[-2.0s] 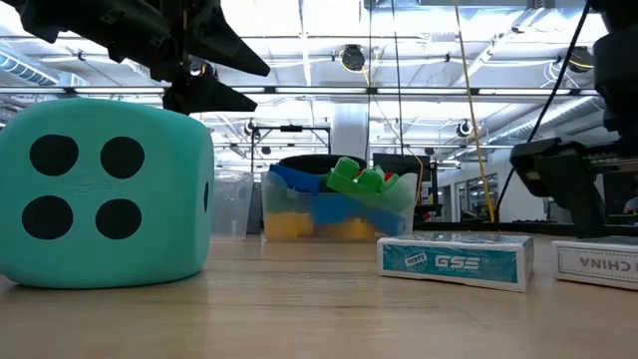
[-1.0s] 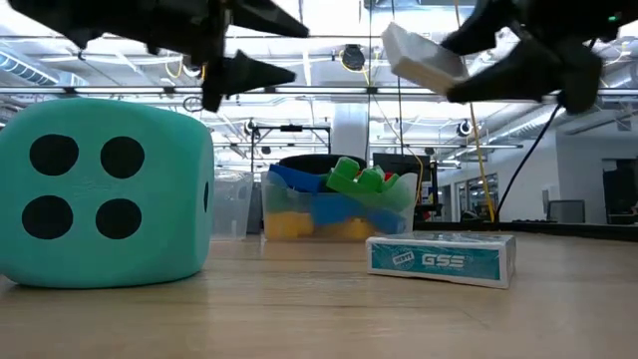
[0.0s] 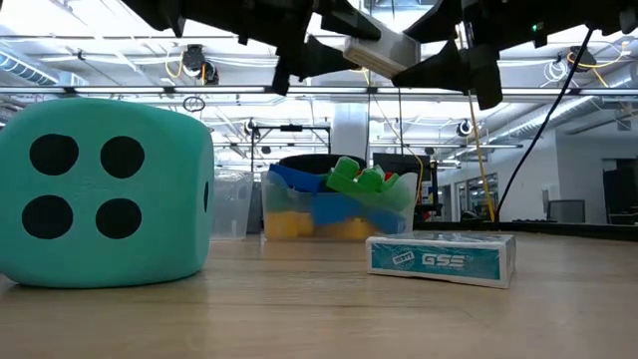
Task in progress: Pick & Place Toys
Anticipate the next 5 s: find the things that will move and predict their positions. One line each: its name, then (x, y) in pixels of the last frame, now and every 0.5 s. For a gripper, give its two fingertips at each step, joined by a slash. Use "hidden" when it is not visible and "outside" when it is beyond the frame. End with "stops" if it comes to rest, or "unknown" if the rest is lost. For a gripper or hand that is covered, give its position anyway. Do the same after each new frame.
white playing card box: (382, 47) (332, 40) (221, 112) (219, 170) hidden hidden hidden hidden hidden hidden hidden
teal GSE playing card box: (441, 259) (441, 259) (441, 259) (441, 259) (441, 259) (441, 259) (441, 259) (441, 259) (438, 257) (428, 248) (425, 244)
robot's left gripper: (363, 58)/(379, 29) (333, 35)/(338, 28) (227, 105)/(230, 106) (227, 173)/(228, 176) (233, 178)/(236, 192) (231, 161)/(236, 182) (256, 124)/(270, 131) (258, 90)/(267, 68) (252, 84)/(258, 53) (252, 81)/(257, 50) (251, 86)/(257, 55)
robot's right gripper: (397, 77)/(398, 47) (394, 66)/(401, 52) (404, 88)/(412, 77) (406, 122)/(413, 113) (406, 125)/(412, 116) (406, 126)/(411, 116) (406, 126)/(412, 116) (421, 104)/(406, 111) (459, 203)/(430, 205) (438, 245)/(438, 245) (436, 219)/(436, 219)

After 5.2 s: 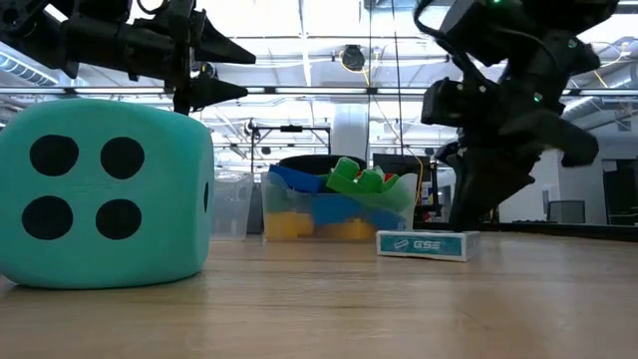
teal GSE playing card box: (427, 244) (540, 261) (540, 261) (535, 262) (464, 253) (404, 245) (420, 248) (523, 258) (534, 259) (535, 259) (529, 259)
robot's right gripper: (460, 248)/(460, 248) (485, 177)/(484, 177) (508, 196)/(431, 195) (534, 271)/(446, 247) (448, 222)/(396, 206) (435, 248)/(387, 225) (498, 272)/(433, 263) (551, 214)/(458, 201) (551, 243)/(463, 228) (608, 253)/(499, 243) (614, 314)/(495, 284)

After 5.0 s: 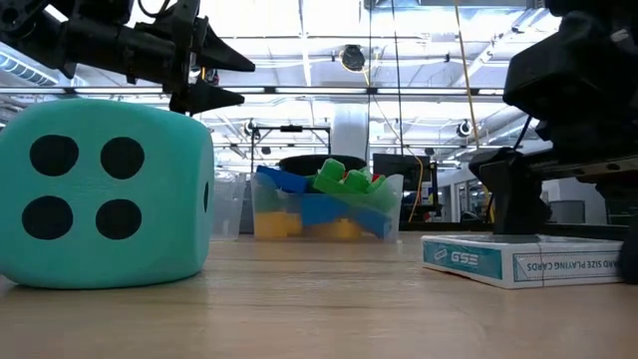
teal GSE playing card box: (529, 259) (483, 209) (439, 135) (403, 77) (398, 84) hidden hidden hidden hidden hidden hidden
robot's left gripper: (248, 95)/(256, 63) (251, 103)/(260, 64) (320, 83)/(329, 42) (389, 78)/(410, 38) (391, 74)/(396, 66) (314, 45)/(319, 41) (241, 114)/(244, 117) (232, 172)/(233, 176) (227, 188)/(227, 194) (234, 184)/(232, 197) (234, 158)/(234, 186)
robot's right gripper: (614, 314)/(495, 284) (549, 250)/(473, 229) (429, 108)/(423, 75) (423, 105)/(421, 72) (419, 104)/(416, 73) (417, 85)/(416, 76) (425, 86)/(421, 84) (429, 136)/(429, 136) (433, 155)/(433, 155) stops

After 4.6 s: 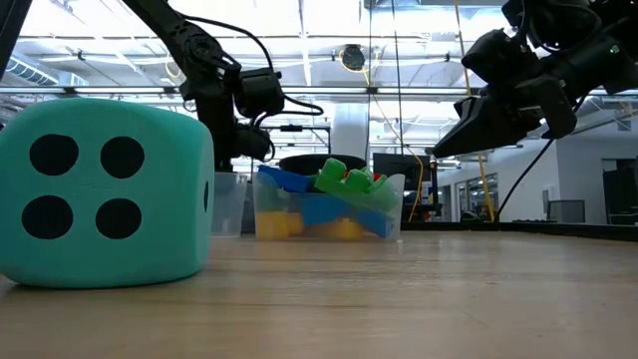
large teal foam die: (101, 193) (101, 193) (101, 193) (118, 195) (141, 196) (238, 200) (333, 203) (314, 198) (271, 192) (242, 190) (244, 196)
white playing card box: hidden hidden hidden hidden hidden (102, 265) (193, 260) (193, 260) (193, 260) (193, 260) (251, 266)
robot's left gripper: (232, 179)/(230, 197) (235, 150)/(236, 178) (232, 97)/(246, 108) outside outside (149, 235)/(146, 235) (317, 131)/(319, 124) (333, 172)/(336, 172) (143, 157)/(143, 157) (114, 206)/(112, 207) (150, 282)/(149, 283)
robot's right gripper: (432, 155)/(432, 155) (432, 155)/(432, 155) (432, 155)/(432, 155) (431, 153)/(431, 153) (427, 145)/(427, 145) (426, 142)/(425, 142) (428, 140)/(428, 140) (428, 139)/(428, 139) (431, 137)/(431, 137) stops

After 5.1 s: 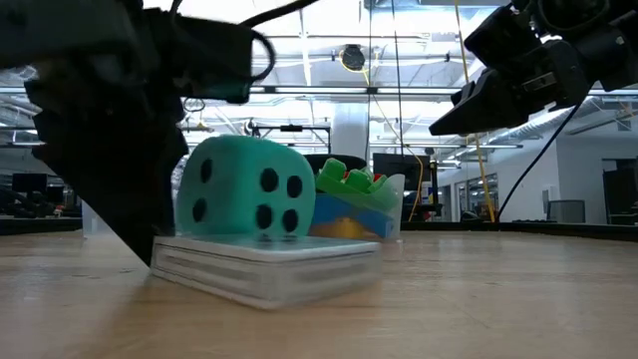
large teal foam die: (245, 197) (265, 200) (267, 200) (269, 200) (271, 200) (271, 200) (270, 200) (269, 200) (266, 200) (257, 200) (248, 200)
white playing card box: (265, 267) (339, 278) (360, 271) (382, 263) (404, 255) (432, 246) (417, 232) (385, 222) (383, 244) (415, 250) (446, 256)
robot's left gripper: (167, 273)/(164, 275) (260, 229)/(259, 229) (301, 78)/(301, 76) outside outside outside outside outside outside outside (339, 2)/outside
robot's right gripper: (430, 133)/(430, 133) (435, 124)/(435, 124) (425, 113)/(424, 114) (404, 273)/(404, 273) (452, 254)/(452, 254) (459, 157)/(449, 158) (467, 257)/(420, 246) (450, 265)/(418, 245) (403, 234)/(387, 222) (631, 207)/(512, 246) (525, 198)/(430, 192)

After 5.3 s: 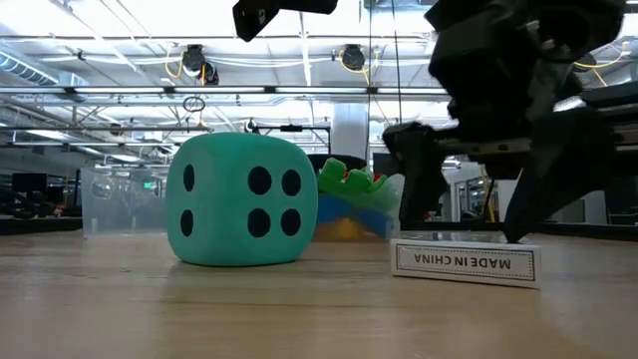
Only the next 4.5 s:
white playing card box: (466, 259) (473, 261) (481, 262) (488, 263) (438, 256) (397, 250) (364, 213) (365, 213) (366, 212) (385, 188)
robot's right gripper: (490, 257)/(401, 239) (434, 268)/(389, 267) (509, 271)/(397, 251) (572, 262)/(431, 243) (477, 290)/(389, 254) (444, 264)/(369, 229) (457, 308)/(386, 283) (450, 293)/(383, 260) (405, 268)/(376, 252) (386, 244)/(381, 242)

